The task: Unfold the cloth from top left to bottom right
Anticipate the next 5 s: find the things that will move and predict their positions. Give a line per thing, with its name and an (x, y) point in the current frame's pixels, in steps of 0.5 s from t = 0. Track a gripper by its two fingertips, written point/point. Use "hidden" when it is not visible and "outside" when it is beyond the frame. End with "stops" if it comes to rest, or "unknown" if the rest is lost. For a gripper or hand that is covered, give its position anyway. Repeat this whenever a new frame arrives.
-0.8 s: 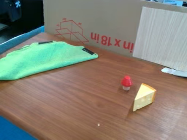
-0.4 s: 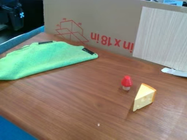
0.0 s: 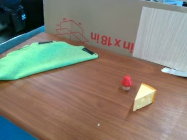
green cloth: (40, 59) (40, 59) (40, 59) (40, 59) (40, 59) (40, 59) (40, 59) (40, 59) (39, 58) (39, 58) (38, 56)
black robot gripper: (20, 30)/(6, 24) (16, 33)/(3, 28) (14, 37)/(1, 32) (15, 39)/(1, 35) (18, 43)/(5, 39) (24, 47)/(11, 42) (25, 52)/(13, 47) (25, 52)/(16, 49) (22, 51)/(18, 50) (24, 48)/(20, 46) (25, 40)/(22, 39)

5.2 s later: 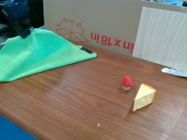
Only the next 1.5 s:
green cloth: (37, 55) (40, 61) (43, 65) (46, 69)
black robot gripper: (26, 37)/(22, 35) (34, 65)/(30, 65) (30, 77)/(26, 77) (26, 89)/(22, 90)

